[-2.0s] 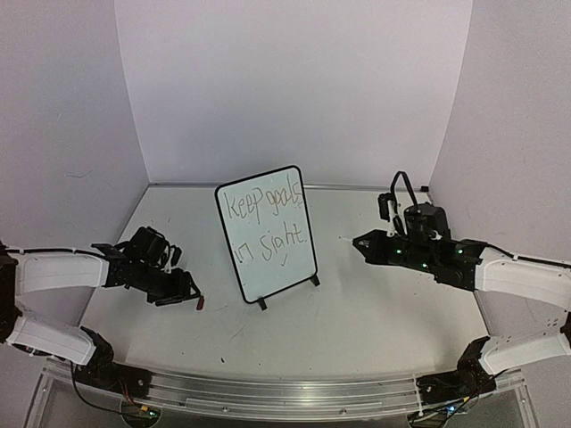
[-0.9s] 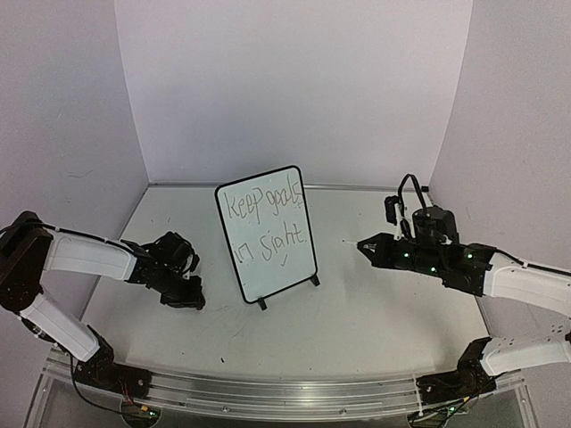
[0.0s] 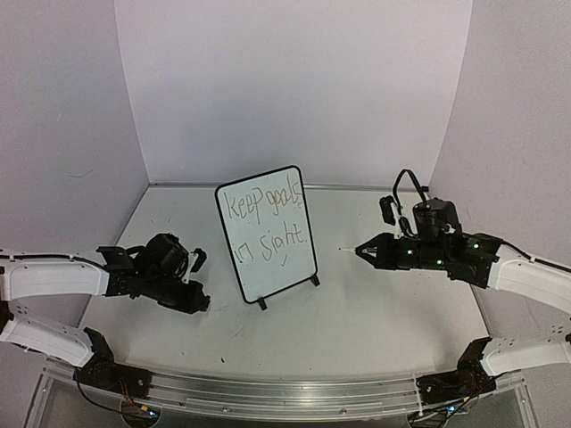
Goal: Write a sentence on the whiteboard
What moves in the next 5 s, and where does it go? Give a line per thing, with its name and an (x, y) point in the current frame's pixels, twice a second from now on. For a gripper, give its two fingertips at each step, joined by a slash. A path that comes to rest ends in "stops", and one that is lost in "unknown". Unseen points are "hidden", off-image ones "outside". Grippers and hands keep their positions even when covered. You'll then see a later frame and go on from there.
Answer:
red marker cap: (207, 305) (217, 314) (261, 333) (273, 339) (278, 343) (280, 346) (281, 345) (282, 343) (282, 343) (285, 346) (287, 350)
white marker pen: (363, 251) (335, 278) (323, 304) (315, 316) (312, 321) (312, 318) (313, 319) (314, 320) (314, 322) (313, 326) (312, 330)
left gripper: (205, 310)/(210, 300) (215, 321)/(219, 312) (260, 338)/(264, 331) (272, 344)/(276, 337) (277, 349)/(281, 341) (279, 352)/(282, 344) (280, 351)/(283, 343) (281, 349)/(285, 341) (281, 349)/(285, 341) (283, 352)/(287, 344) (285, 355)/(289, 347)
right gripper: (355, 252)/(356, 249) (331, 282)/(330, 277) (322, 307)/(319, 302) (315, 319)/(312, 314) (312, 324)/(308, 319) (312, 322)/(309, 317) (313, 323)/(309, 317) (314, 325)/(310, 319) (314, 326)/(309, 320) (311, 331)/(307, 325) (309, 336)/(305, 330)

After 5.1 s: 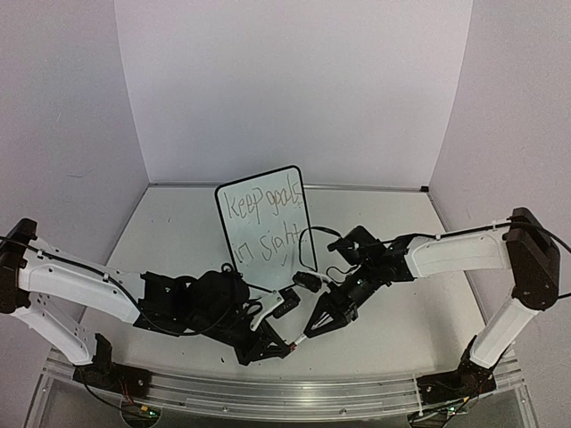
red marker cap: (287, 350) (291, 350) (293, 349) (295, 349) (296, 352) (290, 356) (290, 335) (292, 326) (294, 322) (292, 328) (290, 333)
white marker pen: (311, 331) (313, 332) (315, 330) (317, 329) (319, 332) (315, 335) (316, 317) (319, 308) (320, 304) (318, 309) (315, 314)
left gripper: (285, 356)/(290, 348) (288, 356)/(292, 348) (290, 354)/(294, 346) (292, 354)/(296, 345) (297, 349)/(301, 342) (309, 317)/(312, 311) (292, 318)/(293, 311) (292, 333)/(293, 326) (294, 342)/(295, 334) (293, 344)/(296, 337) (291, 349)/(293, 342)
right gripper: (309, 337)/(304, 332) (310, 339)/(305, 333) (312, 337)/(308, 332) (314, 337)/(309, 332) (316, 339)/(311, 334) (312, 343)/(306, 338) (312, 324)/(308, 319) (314, 316)/(310, 310) (316, 313)/(312, 307) (314, 317)/(309, 312) (311, 322)/(306, 317)

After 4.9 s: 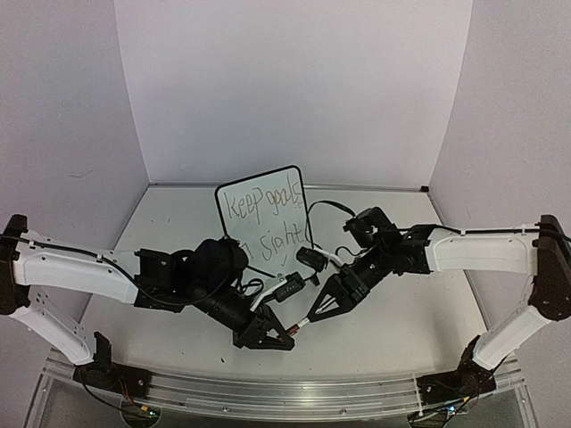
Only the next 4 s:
red marker cap: (290, 333) (287, 336) (285, 336) (283, 336) (299, 309) (334, 279) (361, 264) (354, 265) (353, 265)
white marker pen: (316, 314) (312, 317) (310, 316) (308, 317) (325, 293) (356, 270) (379, 261) (374, 274) (374, 275)
left gripper: (291, 349)/(294, 342) (289, 352)/(291, 345) (286, 353)/(288, 345) (284, 353)/(287, 346) (276, 318)/(278, 312) (242, 292)/(245, 286) (206, 280)/(209, 275) (183, 269)/(184, 262) (149, 229)/(143, 206)
right gripper: (311, 322)/(307, 317) (308, 325)/(303, 319) (305, 325)/(301, 320) (304, 326)/(299, 320) (320, 302)/(316, 296) (350, 275)/(348, 270) (373, 261)/(372, 257) (392, 256)/(384, 252) (425, 247)/(418, 244)

